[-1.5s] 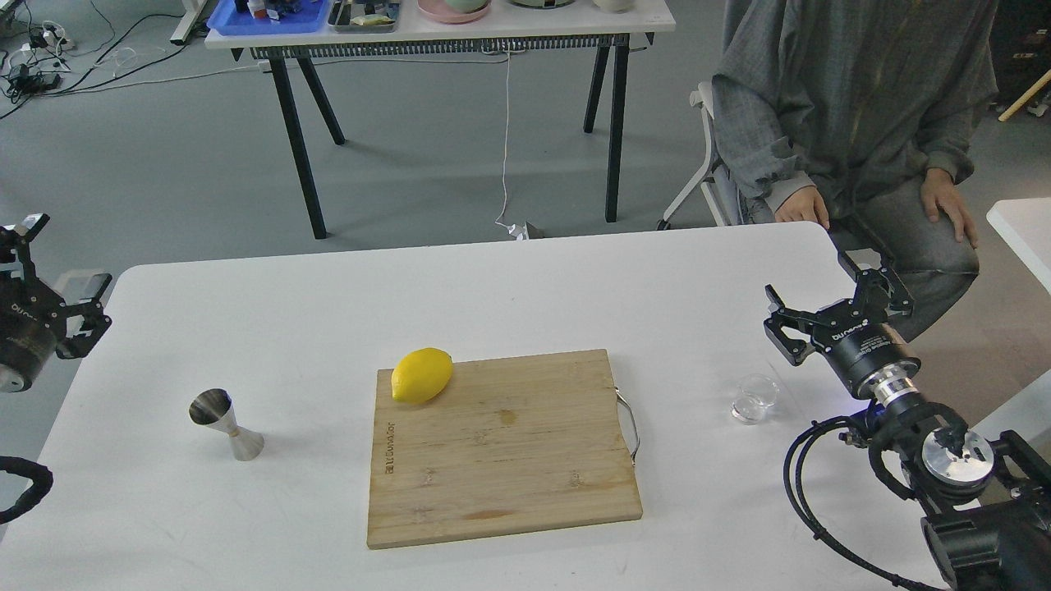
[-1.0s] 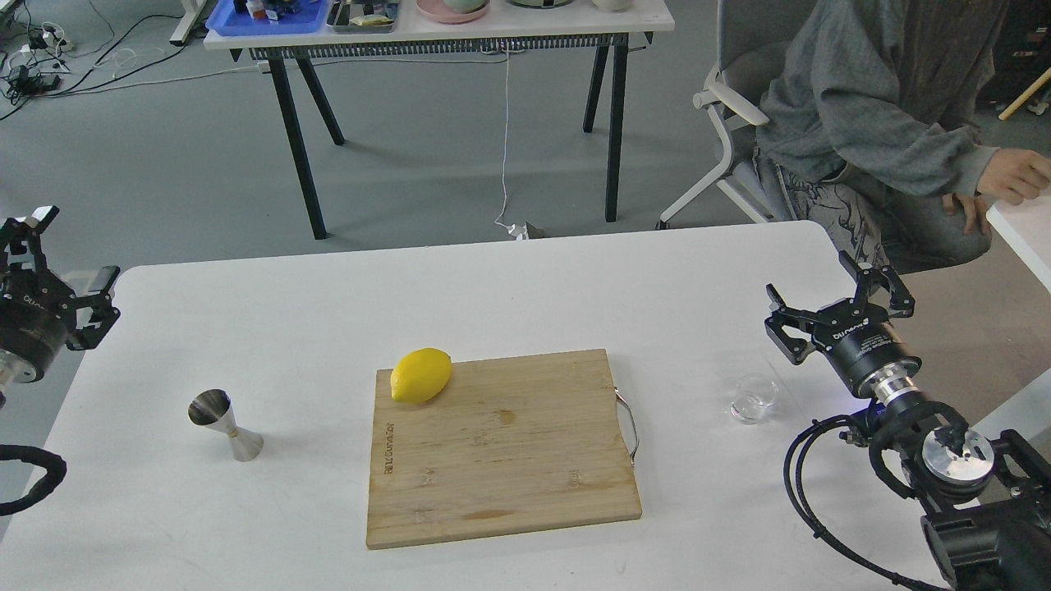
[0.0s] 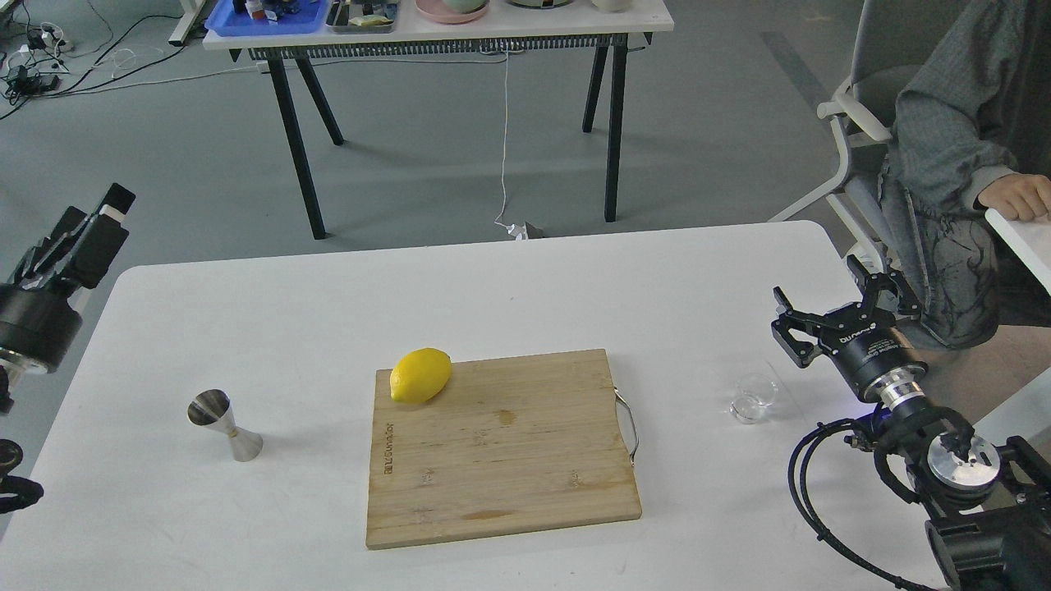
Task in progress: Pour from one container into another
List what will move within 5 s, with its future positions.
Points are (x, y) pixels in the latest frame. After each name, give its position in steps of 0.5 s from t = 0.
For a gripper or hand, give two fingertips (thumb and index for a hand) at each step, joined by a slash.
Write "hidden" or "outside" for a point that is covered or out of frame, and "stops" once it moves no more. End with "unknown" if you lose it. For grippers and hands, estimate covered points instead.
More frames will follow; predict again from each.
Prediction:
steel jigger: (227, 425) (227, 425) (227, 425) (227, 425) (227, 425) (227, 425) (227, 425) (230, 425) (225, 404) (255, 248) (395, 267)
robot's left gripper: (132, 205)/(89, 226) (133, 301)/(80, 313) (164, 418)/(108, 426) (229, 462)/(178, 468) (239, 439)/(188, 446) (258, 432)/(207, 440) (276, 420)/(229, 426) (262, 414)/(251, 416) (253, 397)/(250, 397) (280, 213)/(277, 213) (492, 279)/(489, 277)
robot's right gripper: (839, 254)/(772, 284) (839, 258)/(773, 287) (841, 263)/(775, 291) (841, 262)/(775, 290) (842, 262)/(775, 290) (842, 260)/(775, 288) (845, 257)/(777, 285) (847, 256)/(779, 284) (847, 257)/(780, 284) (855, 236)/(786, 264) (857, 221)/(788, 249)

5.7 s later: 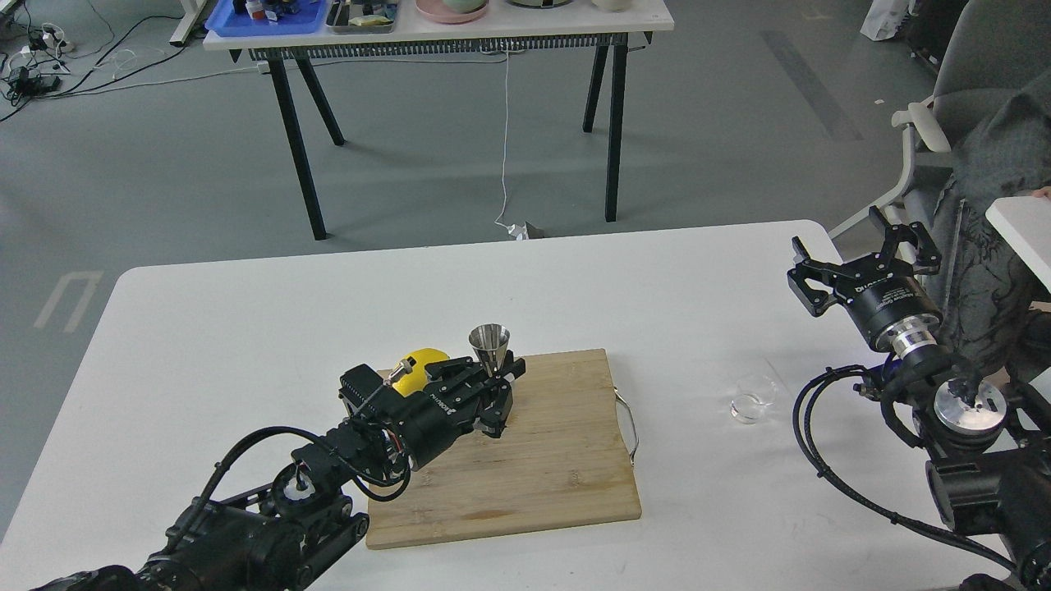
steel jigger: (493, 371) (487, 392) (483, 397) (486, 408) (488, 417) stops
robot's left gripper: (520, 370)/(517, 368) (513, 393)/(507, 390) (512, 396)/(501, 389) (521, 413)/(500, 398) (530, 431)/(487, 400) (531, 438)/(489, 407) (517, 438)/(475, 408) (501, 446)/(459, 415) (368, 459)/(324, 438) (228, 327)/(191, 345) (145, 243)/(161, 296)

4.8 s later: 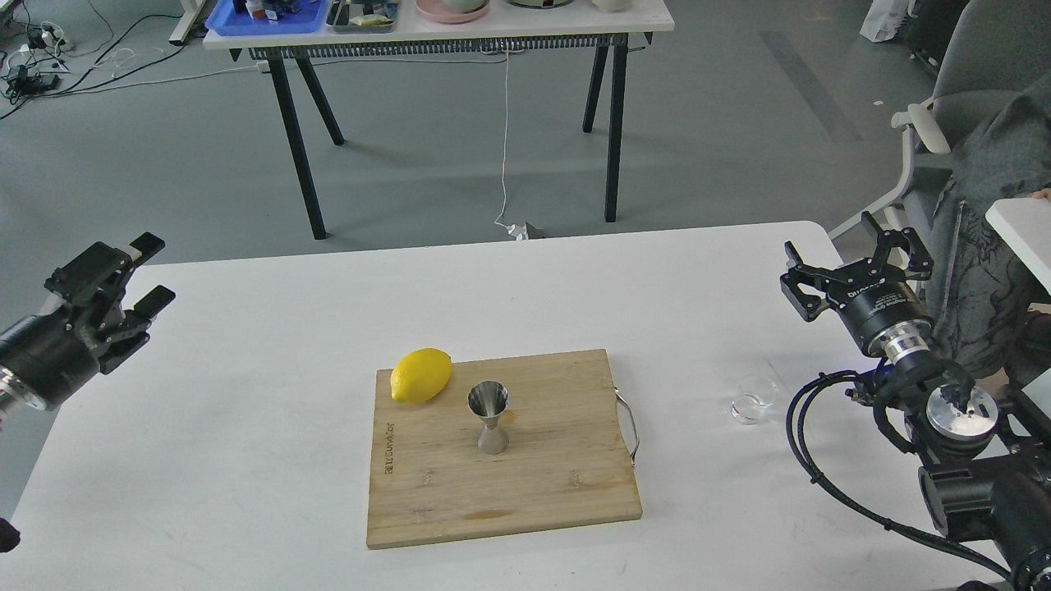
robot's left gripper: (171, 254)/(179, 303) (44, 176)/(94, 237) (91, 211)/(134, 269) (117, 225)/(156, 282) (114, 233)/(152, 289) (126, 242)/(162, 298) (124, 247)/(160, 302) (123, 249)/(158, 304) (129, 255)/(164, 310) stops
robot's right gripper: (853, 211)/(783, 238) (862, 191)/(789, 211) (899, 219)/(826, 233) (841, 301)/(777, 321) (784, 322)/(727, 348) (780, 344)/(724, 370) (767, 366)/(713, 390) (769, 382)/(715, 407) (770, 383)/(717, 406) (761, 384)/(722, 401) (759, 385)/(725, 400)

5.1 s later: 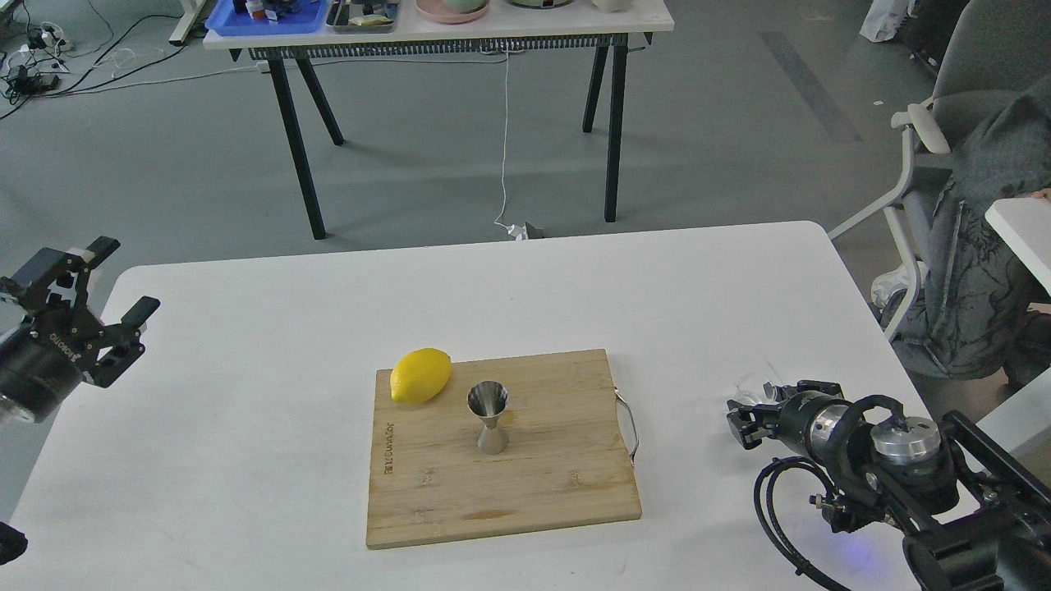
small clear glass cup: (755, 396) (755, 393) (753, 389) (746, 379) (700, 321) (604, 305) (544, 316) (516, 333) (499, 349) (493, 356) (489, 357)
robot's left gripper: (129, 255)/(164, 310) (127, 257)/(162, 312) (128, 259)/(163, 315) (130, 260)/(165, 315) (134, 262)/(168, 317) (143, 265)/(176, 320) (150, 267)/(183, 321) stops
robot's right gripper: (758, 385)/(726, 400) (755, 381)/(727, 394) (754, 381)/(728, 393) (746, 365)/(721, 377) (698, 300)/(676, 320) (590, 284)/(574, 312) (534, 299)/(528, 331) (505, 321)/(506, 352) (488, 331)/(493, 361) (485, 343)/(495, 371) (476, 340)/(489, 365)

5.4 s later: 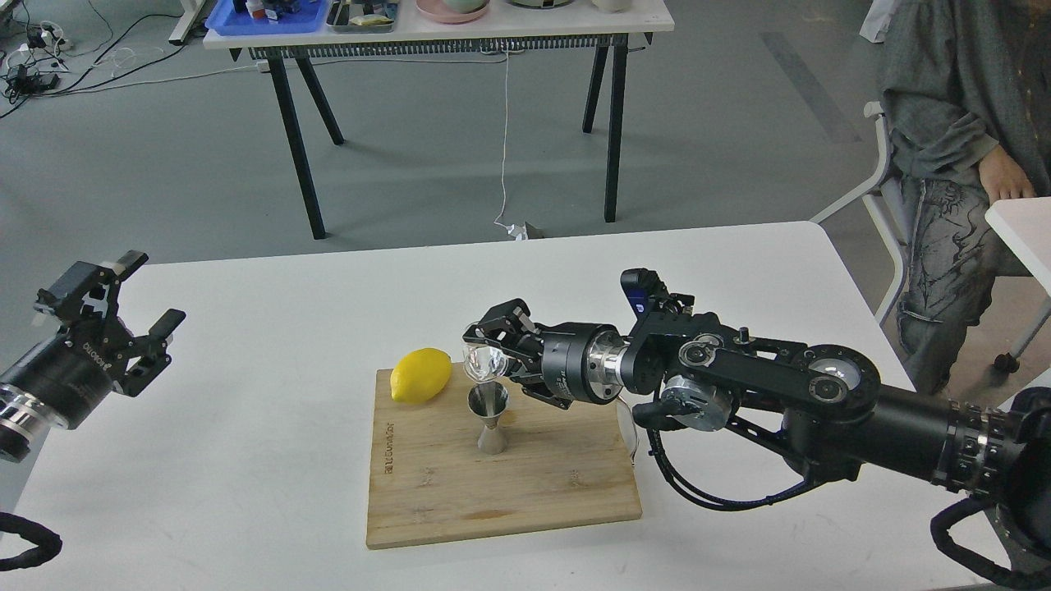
small clear glass cup: (486, 358) (484, 356) (484, 352) (484, 350) (481, 345) (478, 338) (476, 338) (475, 340) (501, 290) (679, 293) (767, 354)
human hand on the left: (1028, 187)/(1015, 205) (1028, 187)/(1015, 205) (1028, 187)/(1015, 205) (1028, 187)/(1015, 205) (1028, 187)/(1015, 205) (1028, 187)/(1015, 205) (1028, 187)/(1015, 205) (1030, 171)/(1019, 189) (1048, 44)/(1049, 57) outside outside
robot's right gripper: (471, 342)/(487, 365) (472, 345)/(490, 365) (469, 344)/(489, 360) (469, 347)/(491, 360) (464, 341)/(486, 351) (467, 333)/(489, 342) (463, 337)/(485, 346) (455, 334)/(472, 351) (485, 266)/(473, 295) (690, 281)/(666, 290) (771, 340)/(746, 342)

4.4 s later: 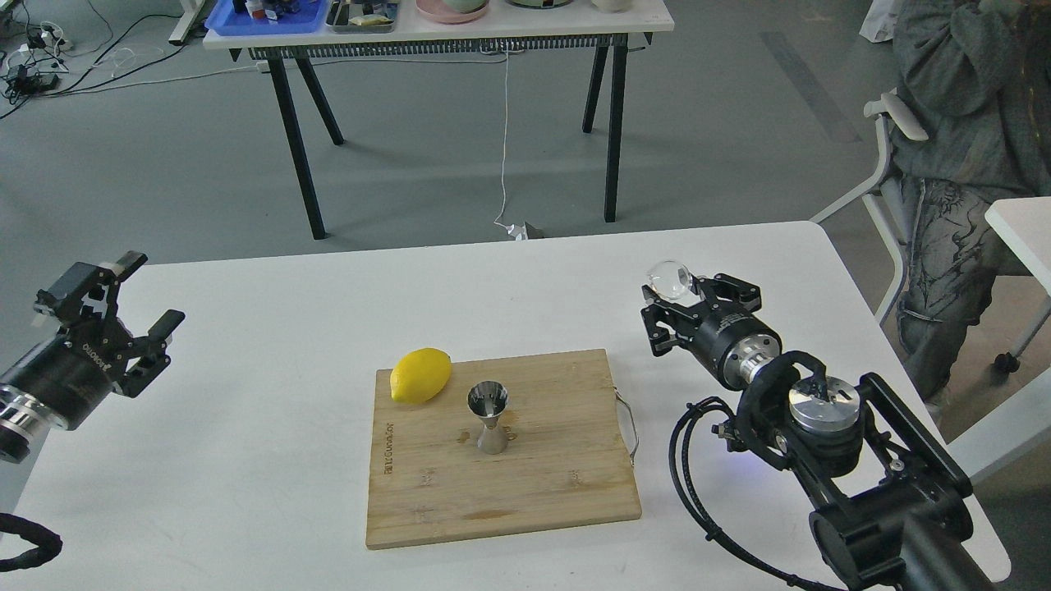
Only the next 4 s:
small clear glass cup: (668, 286) (767, 353) (768, 366) (770, 378) stops
human hand on the left: outside outside outside outside outside outside (1045, 25)/(1049, 36) (1046, 57)/(1049, 70) (1045, 94)/(1049, 106)
robot's right gripper: (668, 270)/(644, 281) (770, 336)/(745, 339) (777, 354)/(751, 356) (777, 367)/(752, 369) (781, 369)/(747, 370) (791, 366)/(738, 369) (795, 354)/(734, 358) (831, 225)/(762, 252) (842, 238)/(775, 271)

